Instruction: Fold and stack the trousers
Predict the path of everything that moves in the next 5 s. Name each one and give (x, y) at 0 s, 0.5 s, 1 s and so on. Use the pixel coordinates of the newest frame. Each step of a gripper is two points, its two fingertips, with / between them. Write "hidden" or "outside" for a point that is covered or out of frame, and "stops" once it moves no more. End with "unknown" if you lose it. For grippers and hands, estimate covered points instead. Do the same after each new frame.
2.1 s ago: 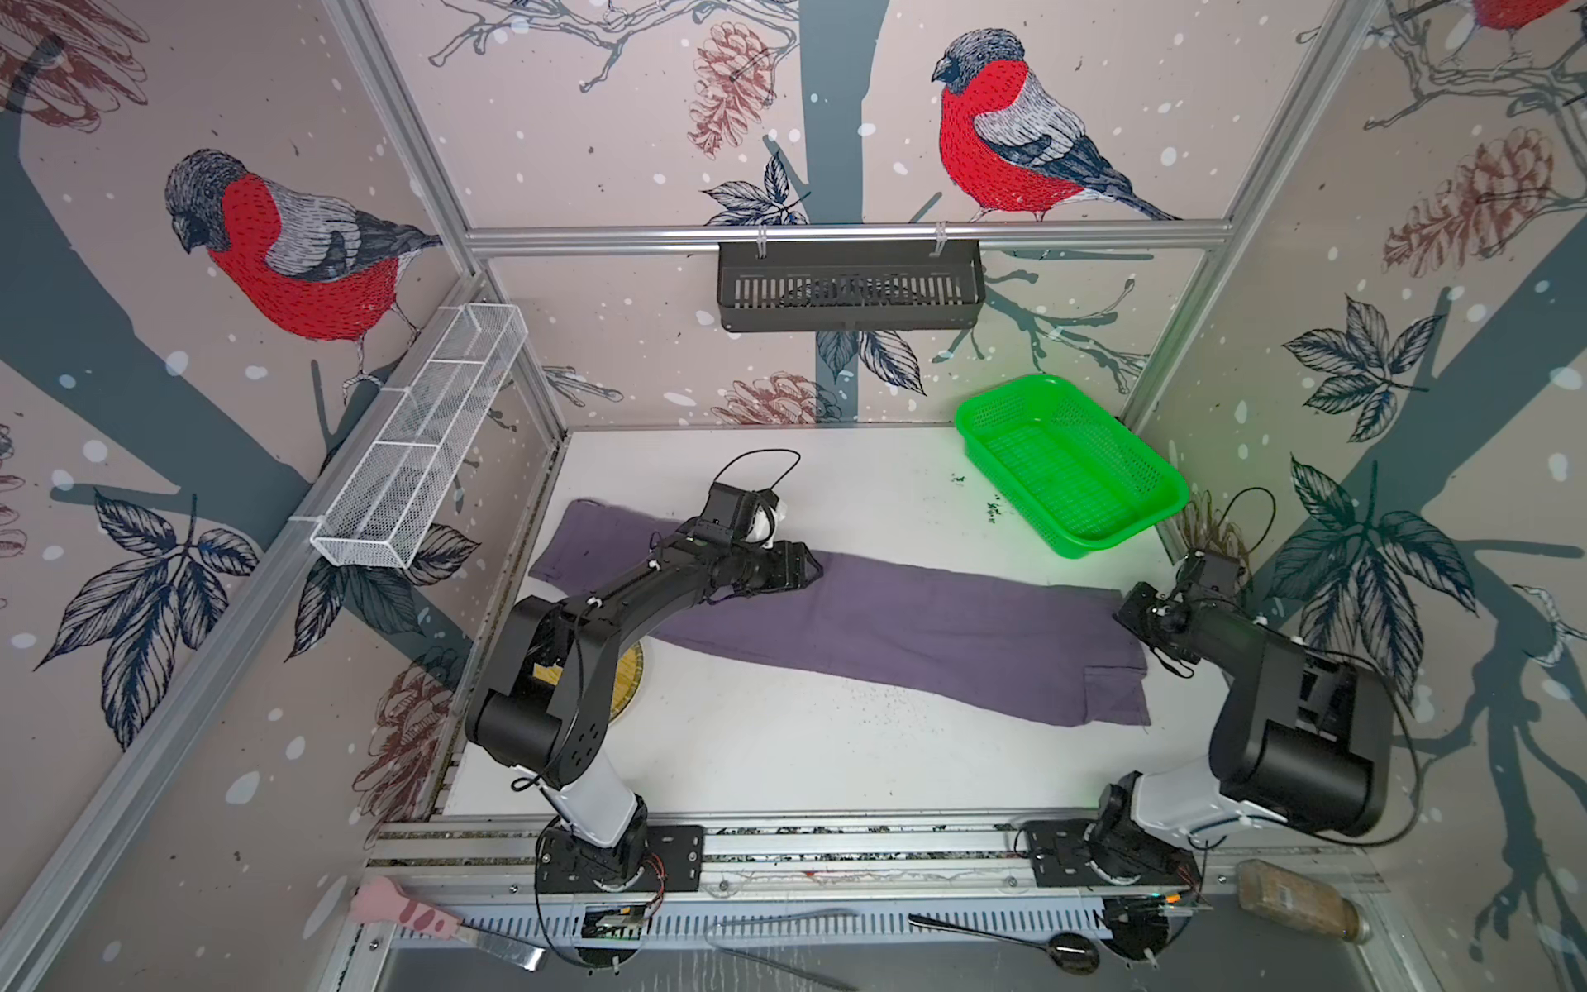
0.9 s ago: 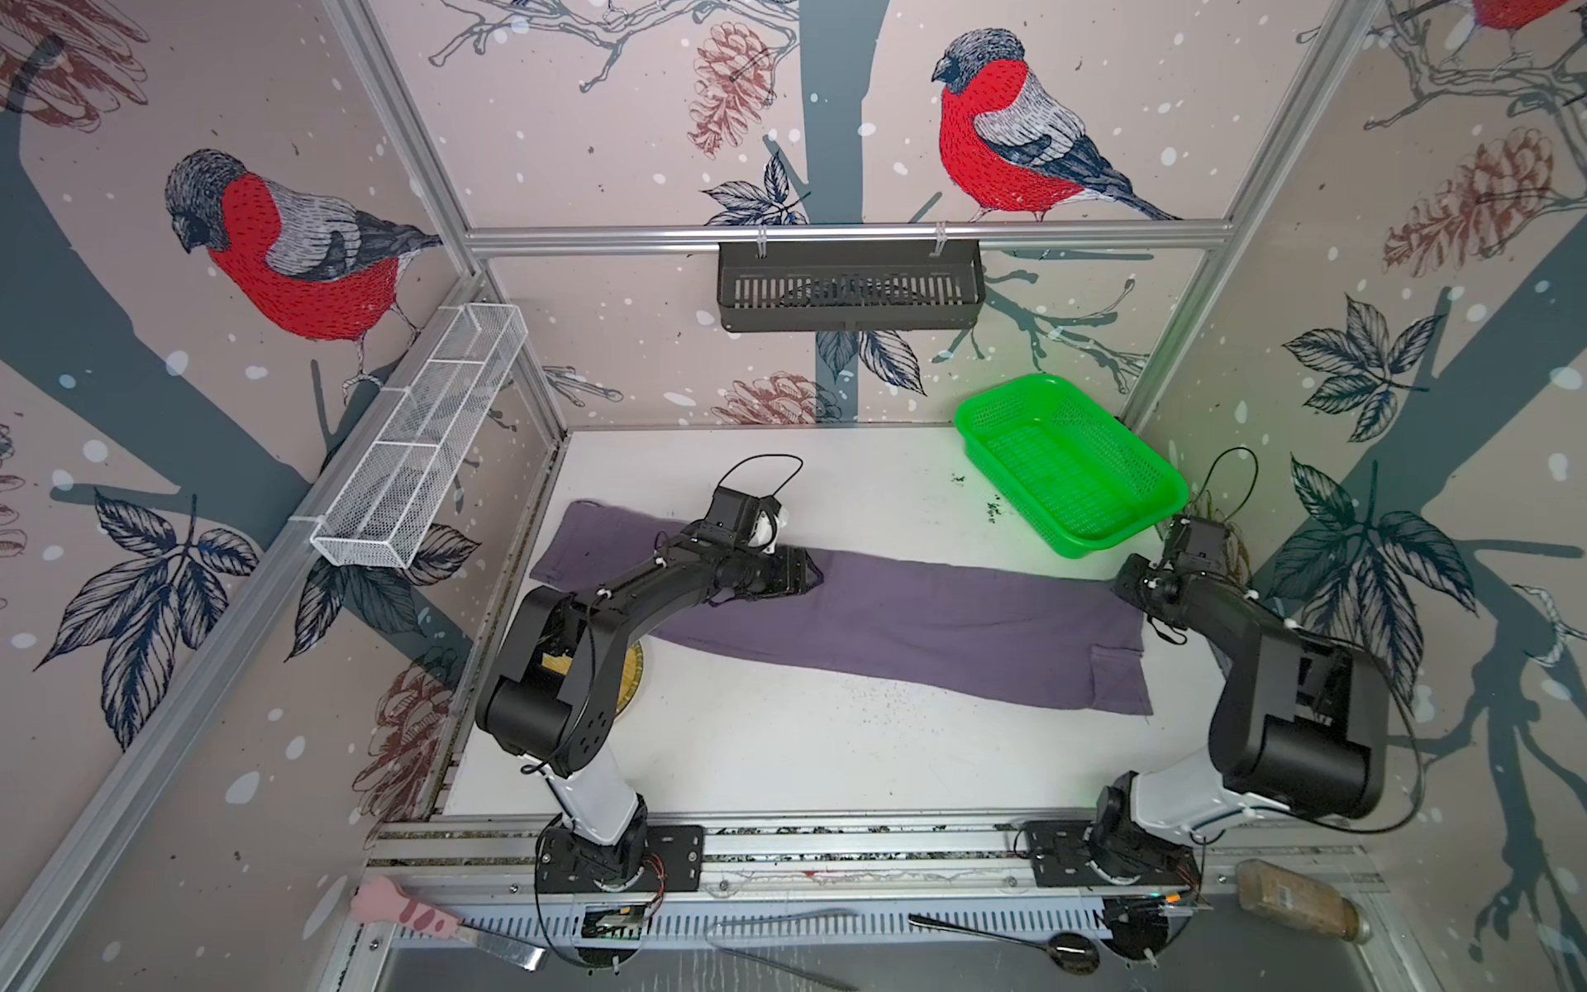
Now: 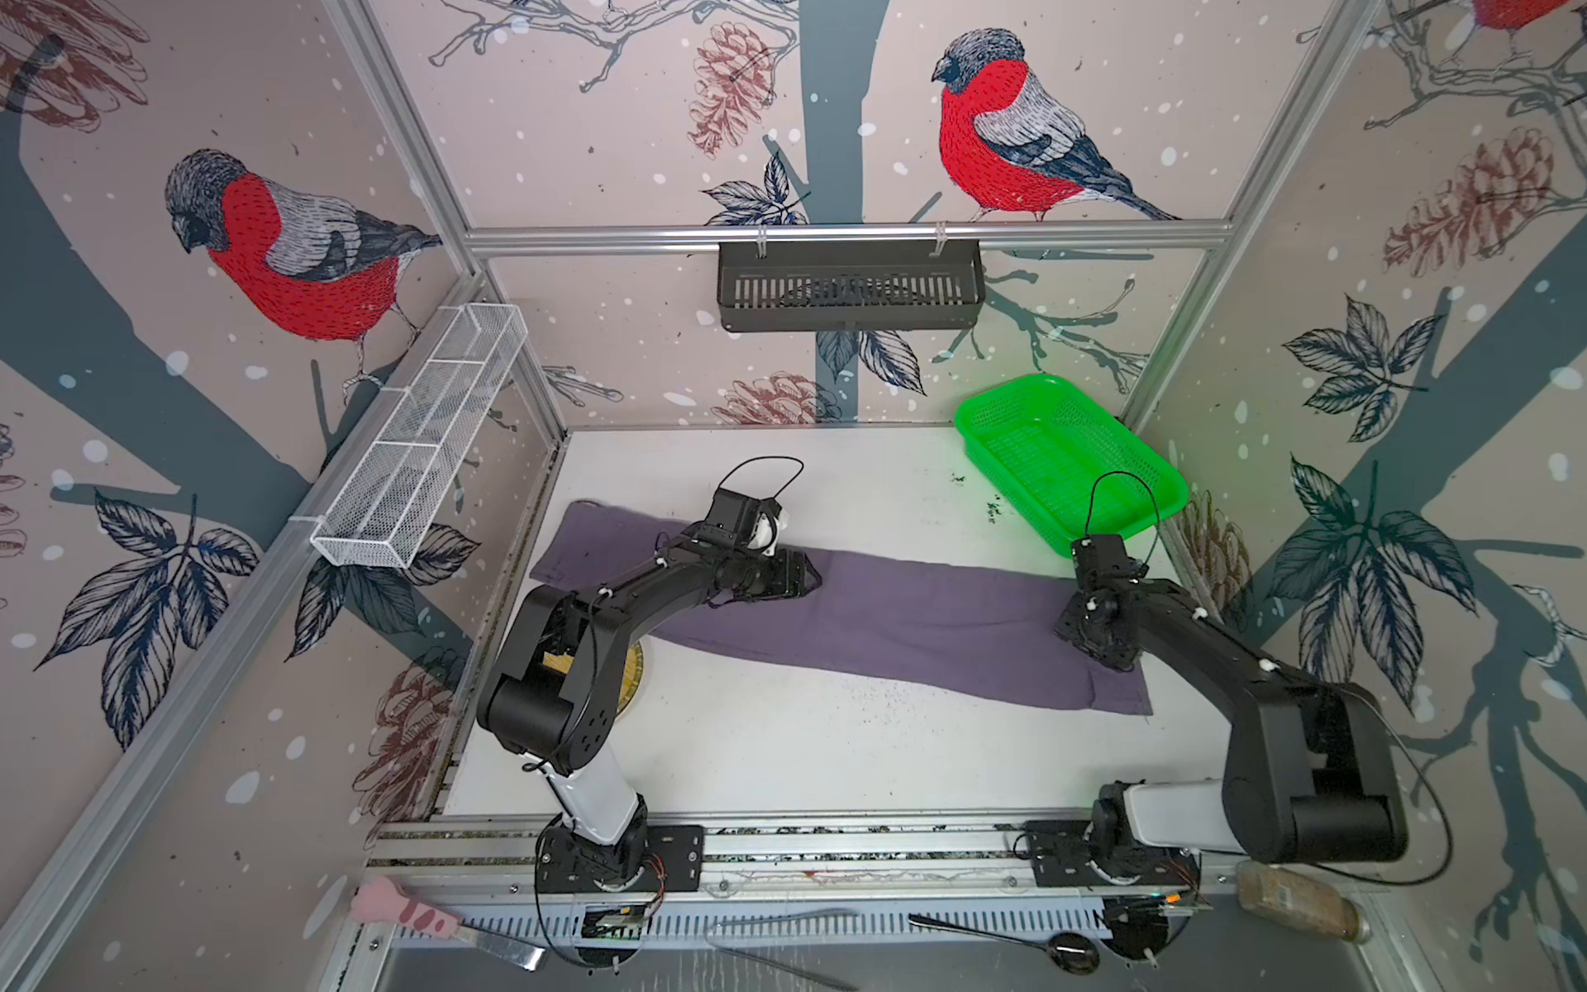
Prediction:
purple trousers: (860, 613) (860, 613) (860, 613) (860, 613) (860, 613) (863, 611) (860, 609) (818, 602) (783, 595) (763, 595) (758, 595)
robot's left gripper: (788, 585)/(820, 582) (786, 588)/(819, 585) (786, 588)/(818, 585) (781, 575)/(815, 573) (767, 564)/(804, 557) (761, 563)/(799, 556) (747, 549)/(787, 543) (708, 545)/(753, 537) (670, 542)/(718, 532) (653, 549)/(701, 537) (654, 555)/(702, 543)
robot's right gripper: (1075, 633)/(1107, 652) (1093, 661)/(1118, 675) (1151, 684)/(1160, 693) (1145, 637)/(1188, 673) (1110, 634)/(1153, 665) (1123, 638)/(1125, 639) (1155, 596)/(1158, 598) (999, 555)/(1001, 556) (853, 538)/(856, 540) (781, 544)/(785, 547) (749, 554)/(756, 558)

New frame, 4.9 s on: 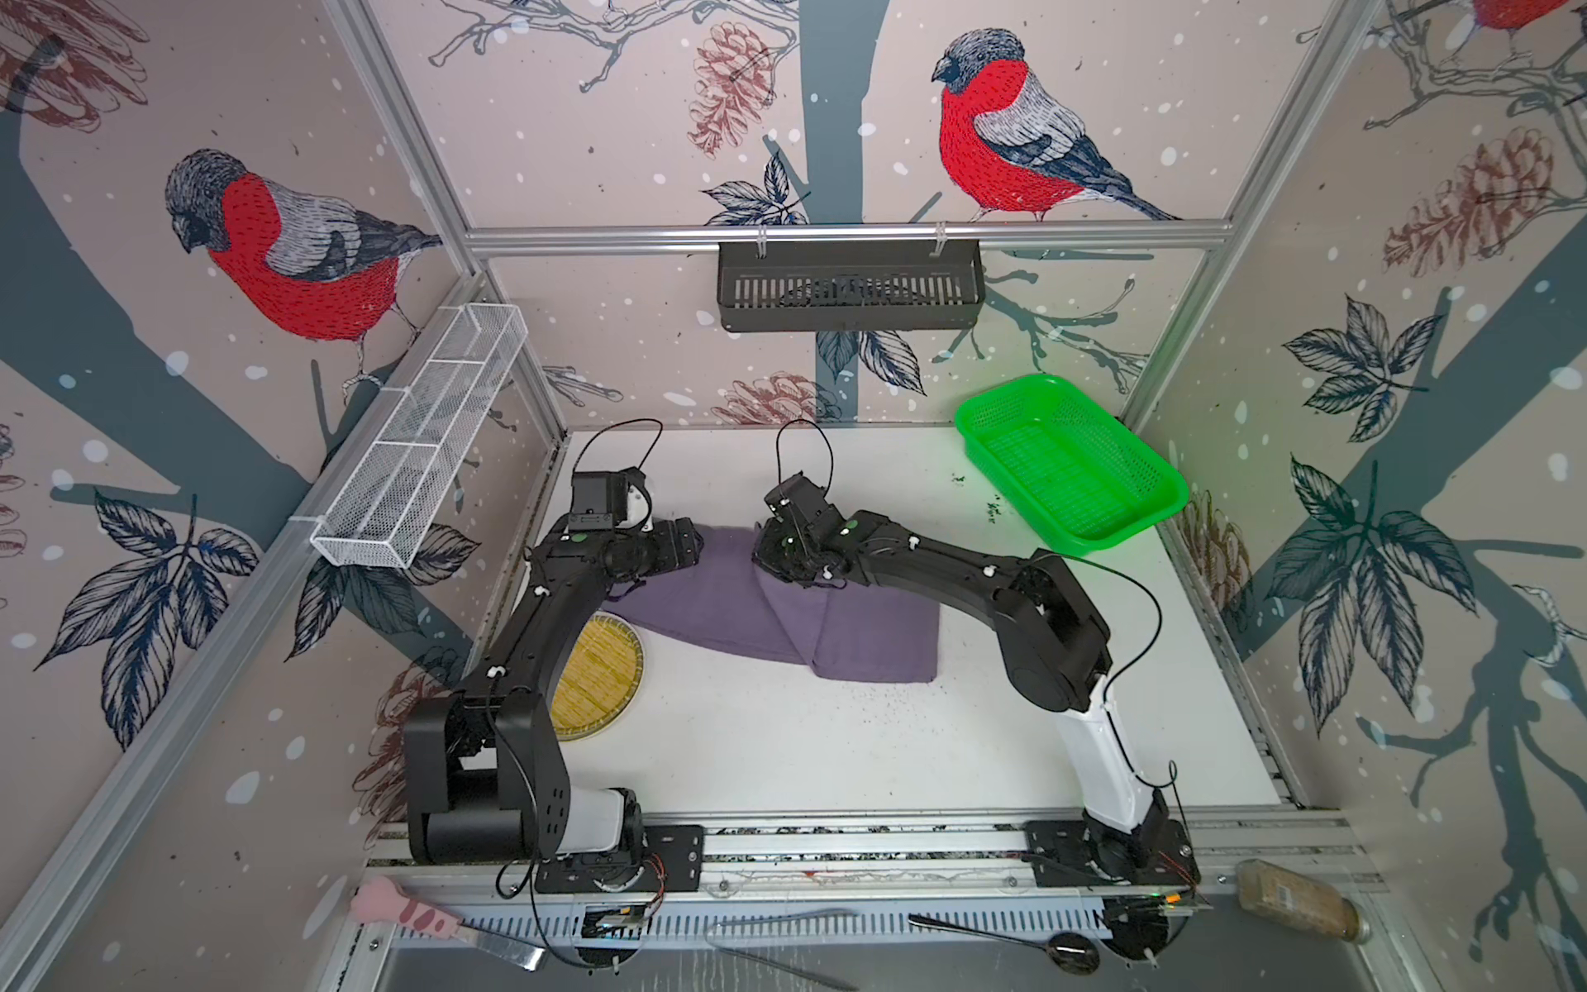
robot's left gripper: (654, 554)/(701, 542) (659, 560)/(705, 548) (678, 568)/(720, 557) (793, 594)/(834, 592) (847, 627)/(881, 623) (818, 630)/(855, 628) (768, 624)/(807, 624) (729, 636)/(770, 633) (822, 616)/(863, 620) (902, 641)/(943, 654) (904, 650)/(924, 658)
robot's right gripper: (752, 555)/(759, 559) (737, 544)/(756, 556) (784, 519)/(807, 531) (910, 580)/(936, 585) (932, 596)/(958, 589) (919, 581)/(943, 573) (922, 579)/(947, 572) (920, 564)/(943, 558) stops

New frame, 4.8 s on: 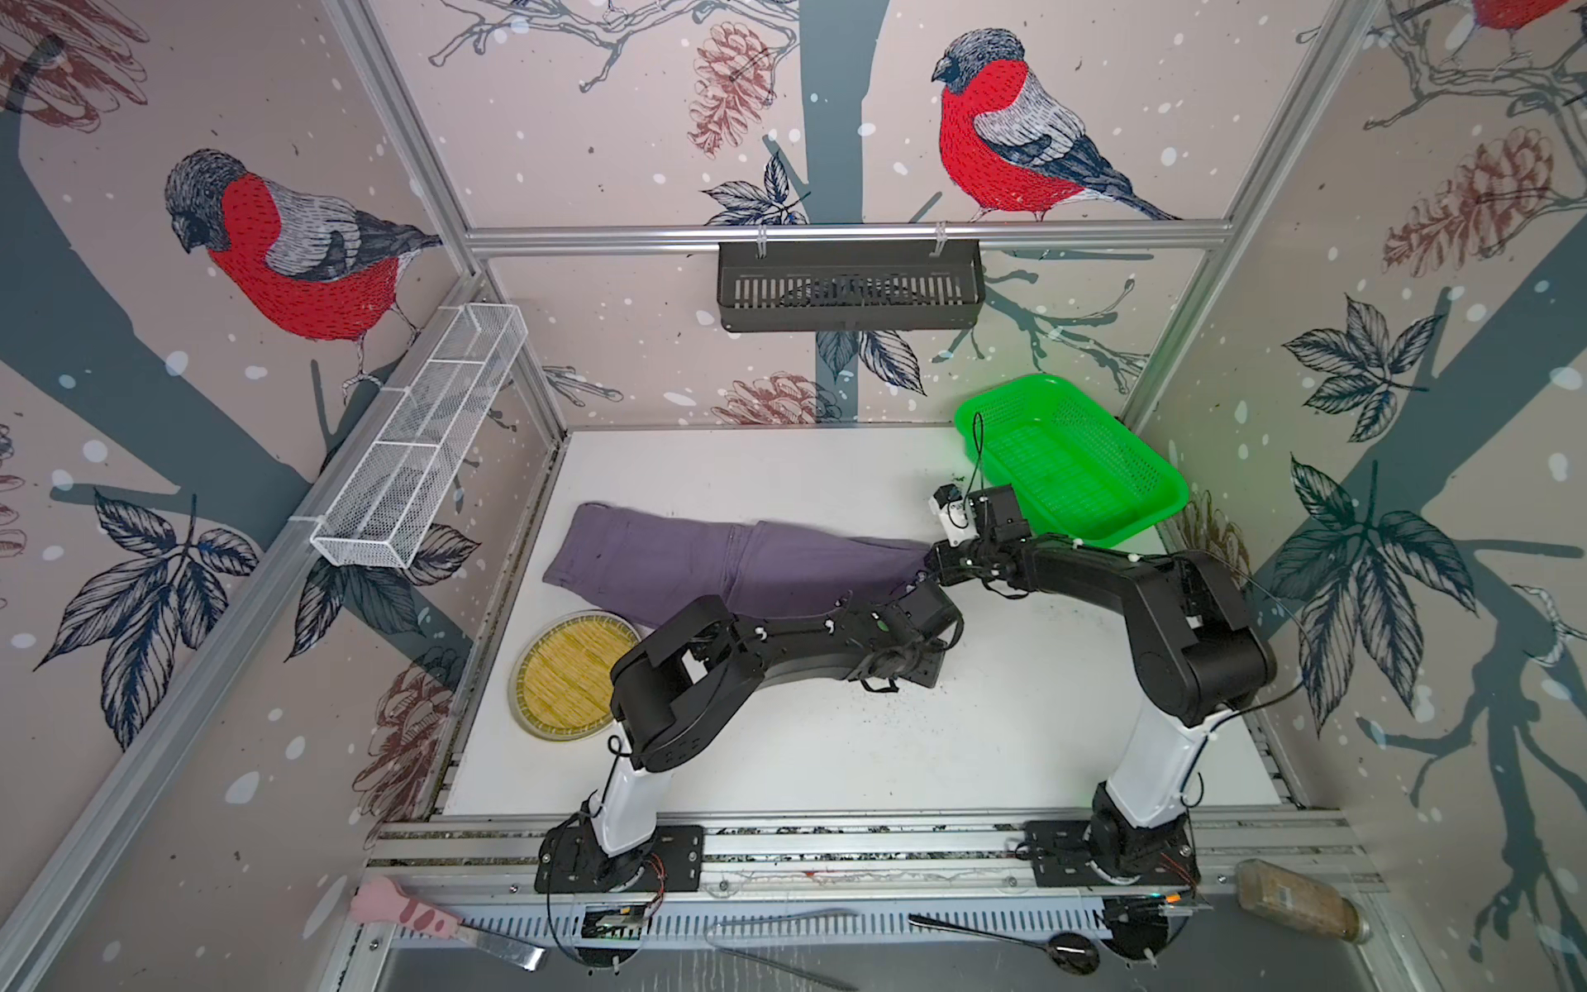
robot's left gripper: (905, 650)/(936, 662) (911, 650)/(914, 651) (894, 619)/(897, 620) (872, 585)/(875, 586) (879, 571)/(882, 572) (880, 569)/(883, 570) (879, 565)/(882, 566) (868, 553)/(872, 554) (860, 541)/(863, 542) (880, 567)/(883, 568) (915, 614)/(918, 615)
robot's right gripper: (924, 561)/(934, 558) (928, 557)/(933, 556) (934, 540)/(937, 539) (940, 518)/(953, 513) (941, 534)/(961, 530) (921, 561)/(941, 566) (917, 554)/(930, 558) (931, 538)/(931, 538) (933, 505)/(934, 505) (938, 500)/(947, 495) (996, 519)/(1022, 524)

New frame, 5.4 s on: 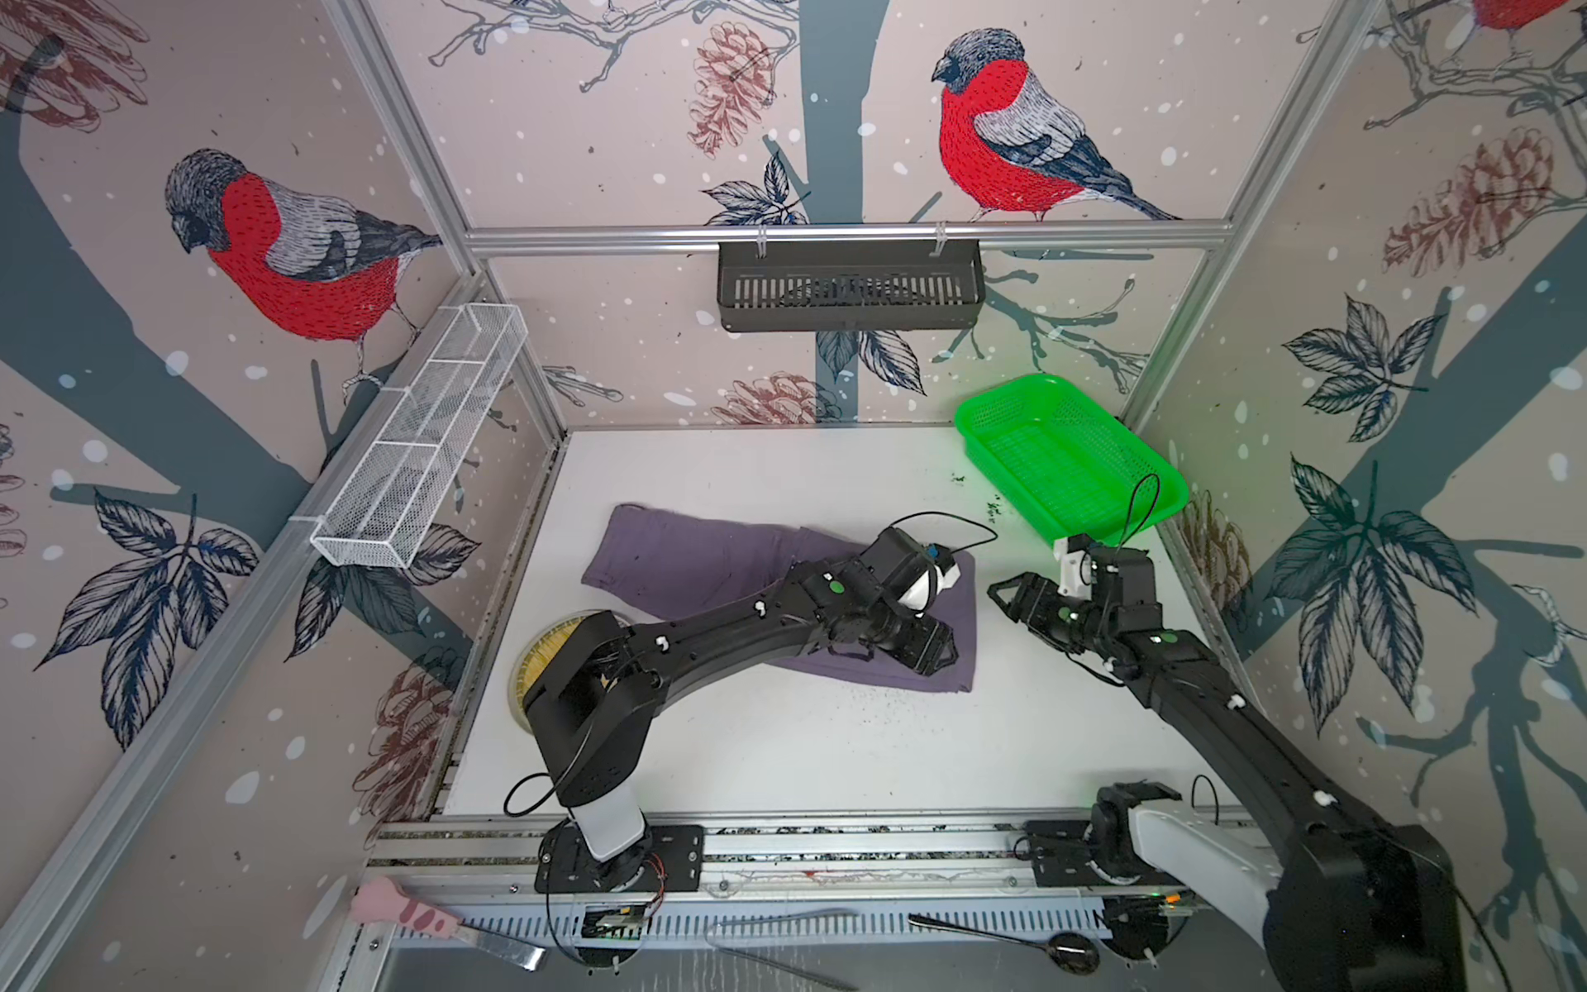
purple trousers: (791, 595) (791, 595) (791, 595) (792, 595) (797, 597) (807, 598) (818, 598) (849, 584) (895, 573) (856, 568) (831, 563)
robot's left gripper: (925, 641)/(956, 660) (850, 596)/(887, 612) (786, 558)/(824, 562) (780, 554)/(807, 554) (777, 575)/(795, 576) (801, 578)/(803, 578) (791, 572)/(809, 573) (752, 531)/(786, 533) (718, 551)/(749, 548) (709, 572)/(732, 569) (716, 576)/(727, 574)
robot's right gripper: (990, 590)/(1016, 609) (960, 612)/(987, 631) (942, 611)/(974, 619) (944, 612)/(952, 613) (954, 616)/(957, 616) (958, 613)/(961, 614) (974, 606)/(977, 607) (1003, 558)/(1006, 560) (1027, 522)/(1030, 523) (903, 494)/(905, 496) (801, 504)/(804, 504)

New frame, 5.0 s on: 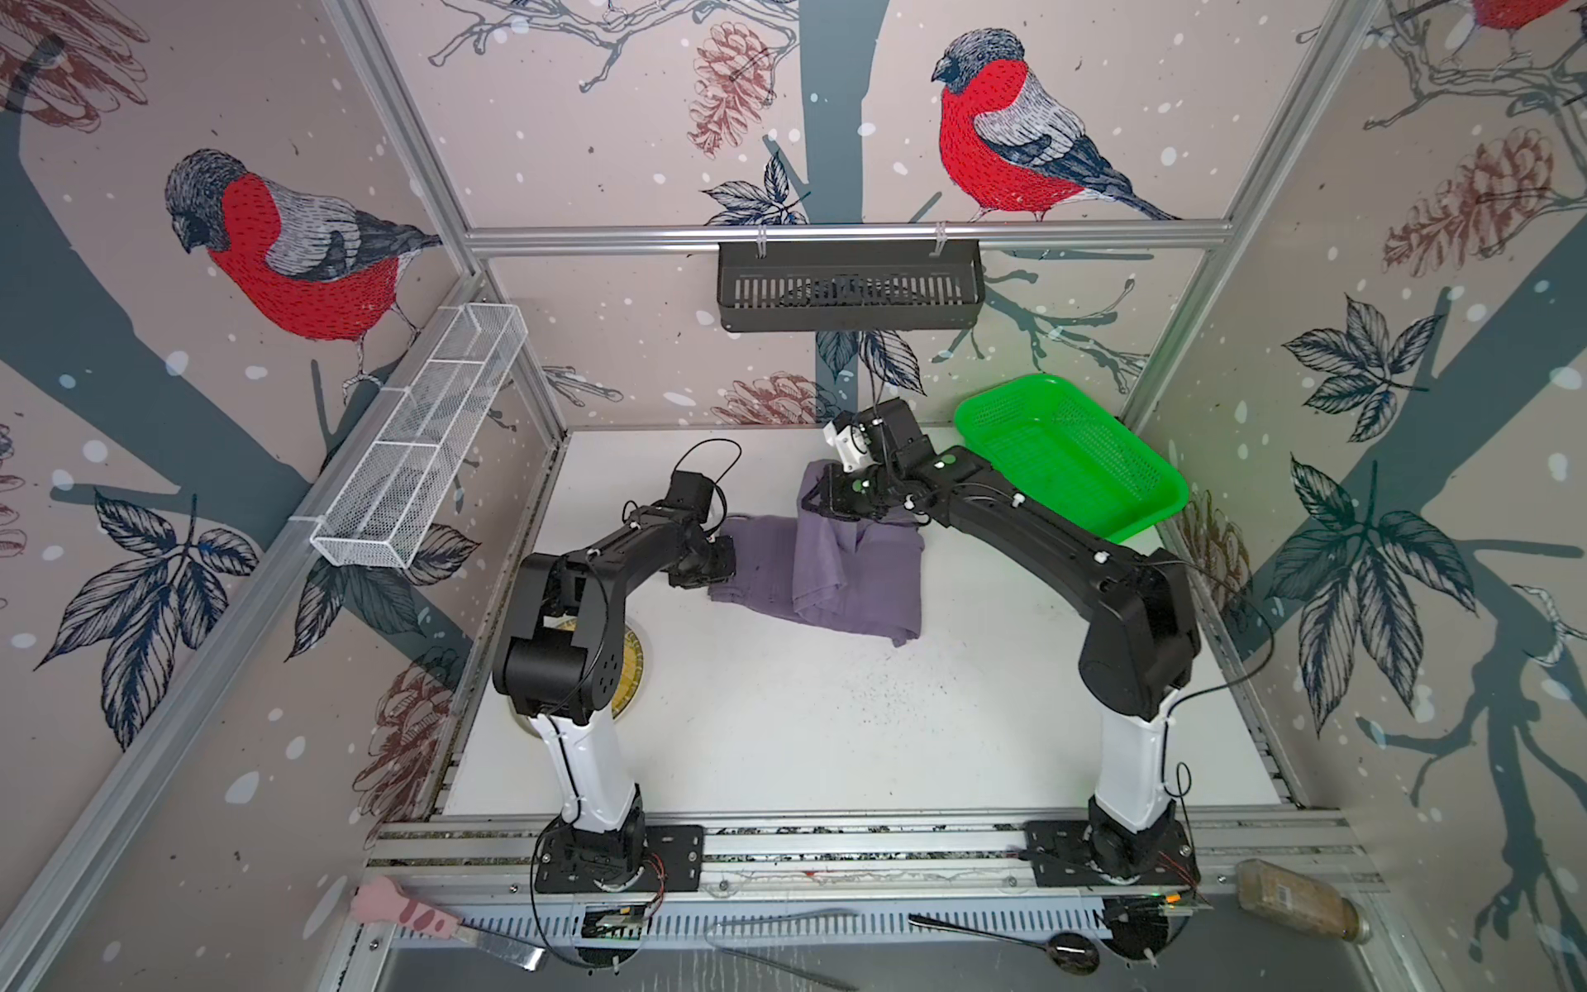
robot's left gripper: (716, 576)/(727, 574) (719, 568)/(729, 566) (702, 559)/(731, 554) (743, 524)/(775, 522) (750, 509)/(782, 510) (728, 533)/(759, 532) (726, 544)/(754, 541) (719, 544)/(746, 542) (710, 525)/(741, 522) (713, 531)/(746, 528) (712, 550)/(735, 547)
robot's right gripper: (801, 504)/(804, 504) (765, 518)/(776, 519) (780, 509)/(801, 507) (898, 548)/(920, 527) (888, 530)/(904, 510) (882, 532)/(885, 526) (888, 508)/(890, 505) (893, 490)/(896, 486) (901, 486)/(914, 476) (880, 521)/(902, 517) (874, 510)/(886, 510)

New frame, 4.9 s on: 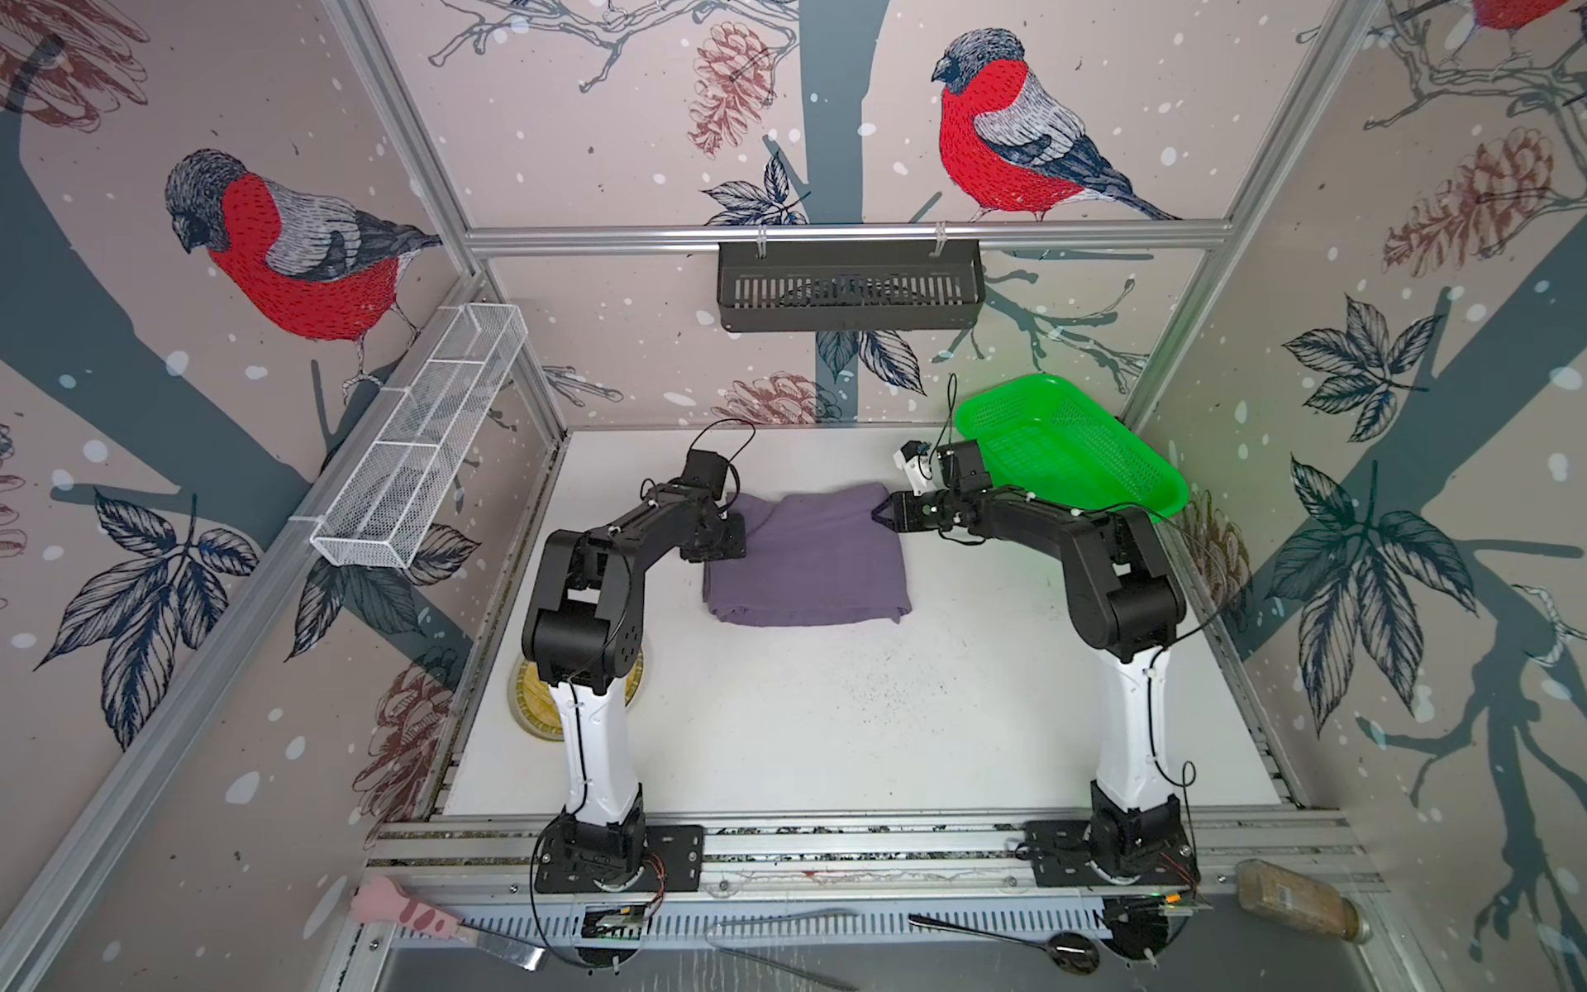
purple trousers: (806, 558) (796, 546) (796, 546) (796, 546) (751, 519) (693, 493) (660, 481) stops
robot's left gripper: (714, 551)/(740, 548) (702, 539)/(732, 535) (734, 505)/(775, 505) (799, 549)/(851, 550) (741, 532)/(789, 532) (682, 496)/(728, 502) (646, 471)/(690, 486) (620, 513)/(667, 507) (607, 527)/(651, 516) (594, 500)/(637, 493) (589, 496)/(638, 488)
robot's right gripper: (872, 515)/(886, 514) (871, 506)/(878, 506) (899, 496)/(927, 492) (940, 525)/(981, 520) (957, 517)/(999, 513) (959, 514)/(1001, 511) (963, 513)/(1005, 510) (961, 514)/(1003, 511) (959, 518)/(1001, 515) (960, 518)/(1002, 515) (975, 509)/(1019, 508)

